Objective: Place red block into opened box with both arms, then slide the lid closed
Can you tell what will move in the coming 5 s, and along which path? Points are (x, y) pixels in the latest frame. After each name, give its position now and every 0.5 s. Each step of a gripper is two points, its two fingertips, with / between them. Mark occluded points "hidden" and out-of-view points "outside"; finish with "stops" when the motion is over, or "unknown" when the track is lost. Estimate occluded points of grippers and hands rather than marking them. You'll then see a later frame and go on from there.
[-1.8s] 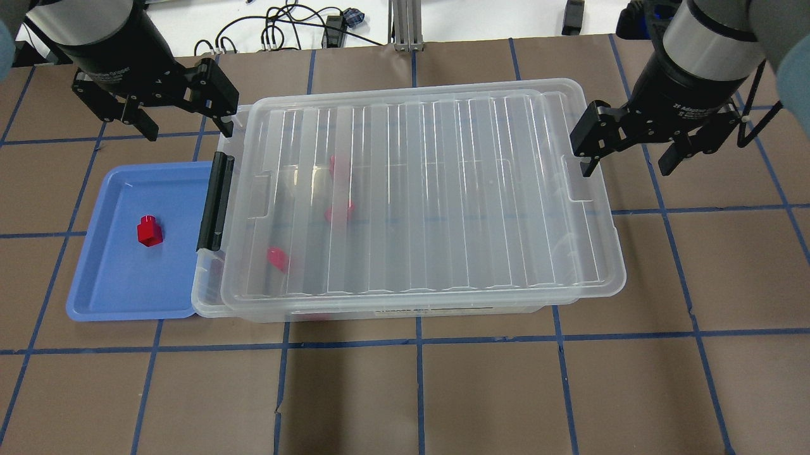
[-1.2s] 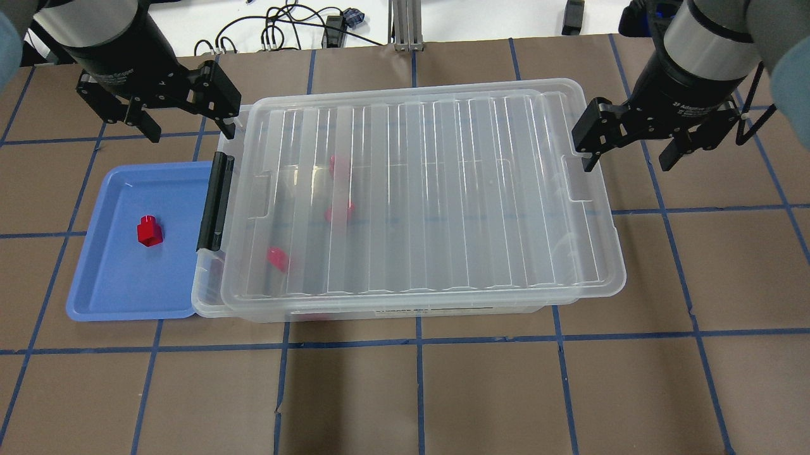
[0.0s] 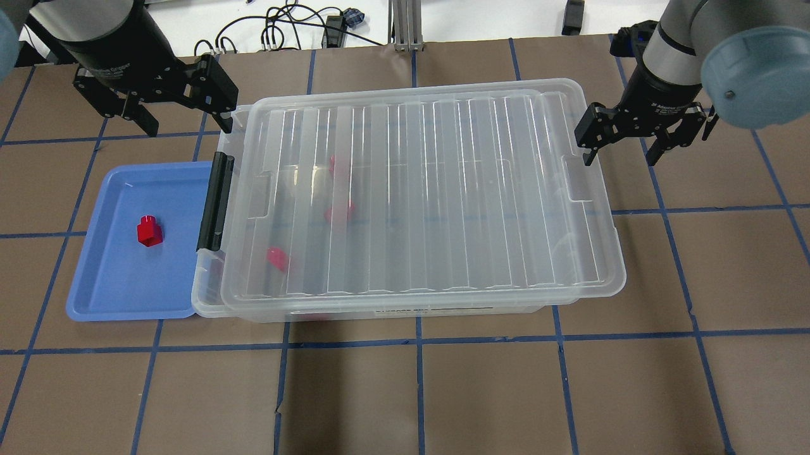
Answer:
clear plastic lid: (420, 195) (420, 195) (421, 195) (421, 195) (455, 193) (482, 193) (502, 192) (514, 192) stops
red block: (149, 231) (149, 231) (149, 231) (149, 231) (149, 231) (149, 231) (149, 231) (149, 231) (149, 231) (149, 231) (121, 199)
robot's left gripper: (159, 131)/(227, 127) (160, 130)/(228, 127) (160, 129)/(228, 125) (153, 127)/(222, 123) (77, 128)/(144, 117) (29, 157)/(88, 139) (70, 198)/(120, 181) (108, 224)/(153, 209) (125, 238)/(167, 223) (142, 240)/(163, 233) (120, 208)/(137, 203)
robot's right gripper: (592, 158)/(649, 158) (586, 170)/(641, 171) (586, 174)/(639, 175) (594, 173)/(648, 173) (625, 174)/(680, 171) (657, 171)/(712, 169) (670, 172)/(727, 169) (682, 174)/(739, 170) (687, 175)/(744, 171) (696, 164)/(755, 160) (726, 149)/(798, 147)

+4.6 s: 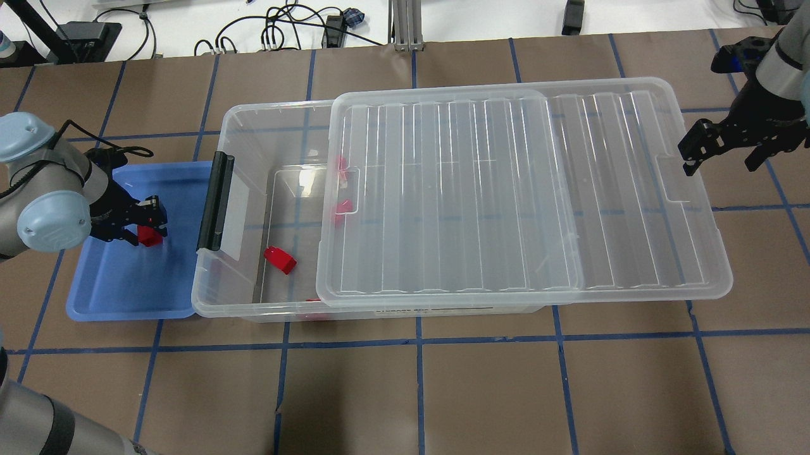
red block: (149, 231) (117, 195) (182, 170) (247, 162) (272, 197) (286, 217) (291, 226) (297, 235) stops
robot's left gripper: (143, 239)/(162, 233) (115, 203)/(133, 198) (147, 144)/(168, 140) (249, 169)/(269, 166) (271, 207)/(289, 204) (284, 228)/(301, 225) (291, 240)/(307, 238) (277, 214)/(313, 208) (242, 161)/(296, 152) (200, 137)/(265, 126) (177, 124)/(245, 111)
robot's right gripper: (698, 162)/(758, 158) (729, 148)/(803, 147) (732, 153)/(809, 153) (707, 157)/(783, 156) (705, 160)/(780, 159) (705, 162)/(780, 161) (706, 162)/(781, 161) (706, 161)/(781, 161) (711, 161)/(786, 159) (721, 155)/(792, 153) (745, 156)/(809, 153)

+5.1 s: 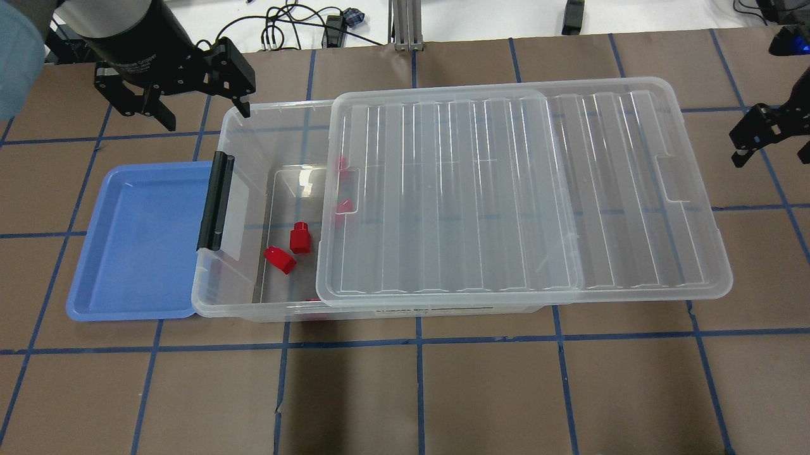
clear plastic lid: (519, 192) (519, 192) (516, 192) (499, 193) (463, 193) (435, 194) (422, 195) (416, 195) stops
robot's right gripper: (742, 159)/(804, 156) (724, 173)/(782, 171) (709, 175)/(766, 173) (687, 180)/(742, 177) (648, 179)/(703, 178) (621, 179)/(676, 179) (607, 179)/(662, 180) (603, 178)/(657, 180) (603, 178)/(657, 179) (613, 162)/(671, 163) (631, 162)/(699, 164)

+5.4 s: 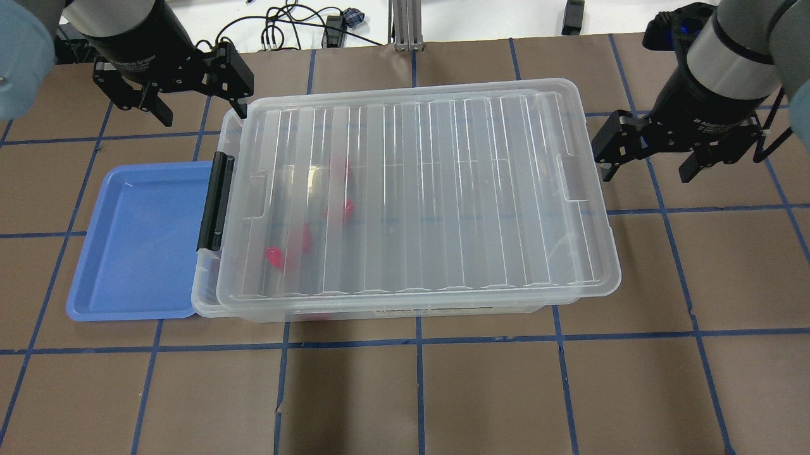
robot's right gripper: (608, 173)/(679, 175) (581, 184)/(651, 183) (585, 182)/(656, 180) (588, 173)/(659, 172) (589, 171)/(661, 169) stops

